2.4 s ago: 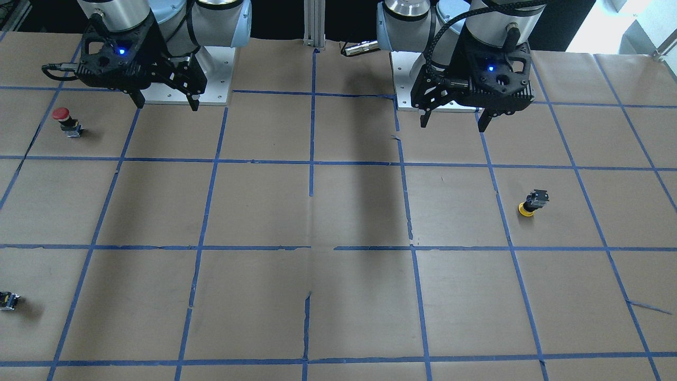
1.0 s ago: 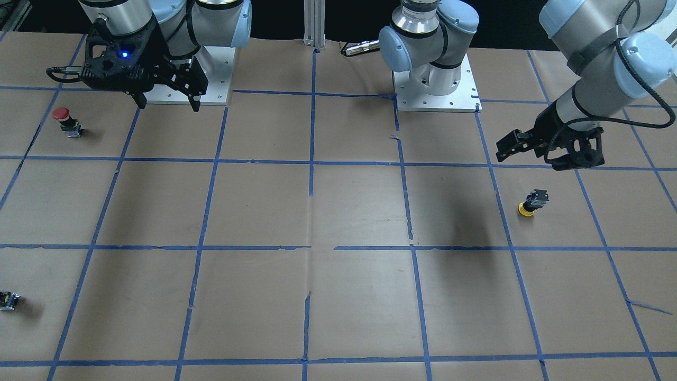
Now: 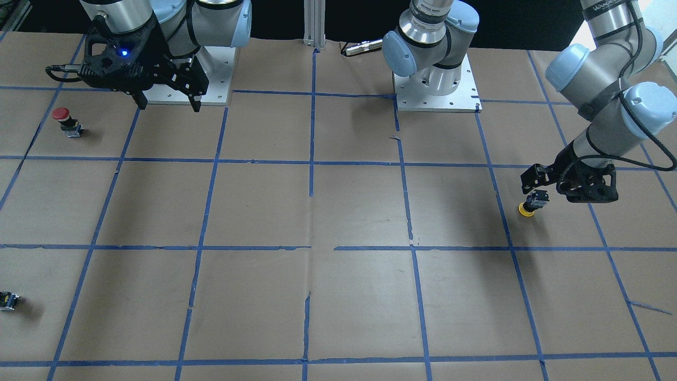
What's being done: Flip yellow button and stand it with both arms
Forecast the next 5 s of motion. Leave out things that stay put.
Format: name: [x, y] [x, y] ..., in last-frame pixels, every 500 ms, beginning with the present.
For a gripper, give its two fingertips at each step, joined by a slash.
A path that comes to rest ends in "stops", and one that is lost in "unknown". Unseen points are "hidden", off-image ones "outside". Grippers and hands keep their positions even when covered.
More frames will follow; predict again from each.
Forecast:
yellow push button: [533, 202] [530, 203] [527, 204] [489, 196] [418, 179] [364, 151] [321, 116] [279, 82] [271, 74] stops
robot's left gripper: [556, 199]/[522, 196] [552, 199]/[520, 196] [543, 197]/[528, 195] [514, 180]/[501, 177] [438, 171]/[430, 164] [363, 157]/[359, 144] [302, 113]/[305, 94] [284, 84]/[290, 63] [280, 81]/[286, 60] stops
robot's right gripper: [197, 108]/[148, 106] [199, 108]/[150, 106] [199, 109]/[150, 107] [198, 110]/[150, 108] [196, 110]/[148, 108] [197, 114]/[151, 111] [218, 112]/[189, 113] [232, 99]/[218, 99] [233, 70]/[222, 77] [249, 63]/[234, 70] [258, 67]/[246, 71]

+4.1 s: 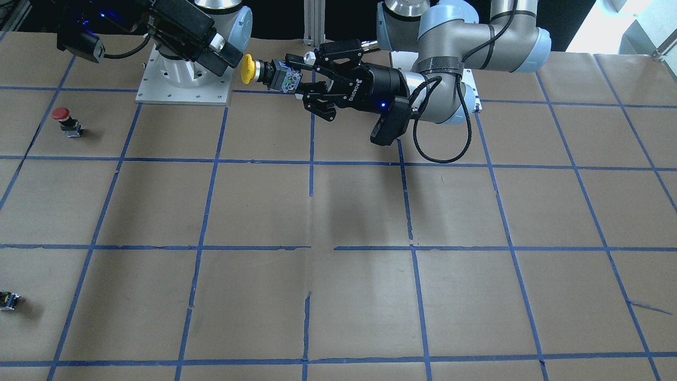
yellow push button: [270, 74] [269, 74] [269, 75] [267, 76] [262, 78] [257, 80] [222, 98] [176, 123] [131, 147] [90, 167] [49, 187]
robot's left gripper: [279, 82]/[286, 60] [279, 82]/[285, 61] [278, 82]/[283, 61] [277, 81]/[283, 60] [277, 82]/[283, 60] [280, 92]/[293, 49] [280, 95]/[287, 48] [307, 135]/[289, 96] [370, 182]/[334, 164] [406, 173]/[370, 166] [425, 157]/[387, 152]
robot's right gripper: [238, 63]/[225, 71] [251, 68]/[237, 73] [260, 66]/[249, 70] [262, 68]/[253, 71] [263, 70]/[257, 72] [255, 73]/[250, 75] [226, 90]/[221, 90] [180, 121]/[170, 121] [139, 143]/[122, 148] [90, 162]/[71, 170] [54, 182]/[38, 194]

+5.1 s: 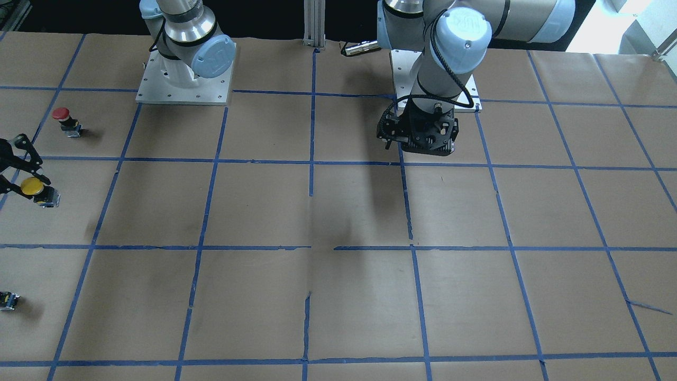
robot's left gripper: [429, 149]/[390, 145] [447, 126]/[400, 123] [457, 126]/[407, 124] [463, 133]/[412, 130] [464, 133]/[412, 130] [467, 131]/[415, 128] [468, 133]/[417, 131] [454, 139]/[405, 136] [455, 136]/[407, 134] [453, 159]/[407, 158] [468, 153]/[418, 152]
robot's right gripper: [49, 184]/[33, 197] [42, 188]/[30, 202] [36, 182]/[27, 198] [44, 181]/[37, 197] [48, 179]/[38, 203] [37, 163]/[12, 197] [35, 145]/outside [97, 126]/[49, 137] [158, 96]/[111, 92] [185, 104]/[137, 98] [188, 110]/[139, 105]

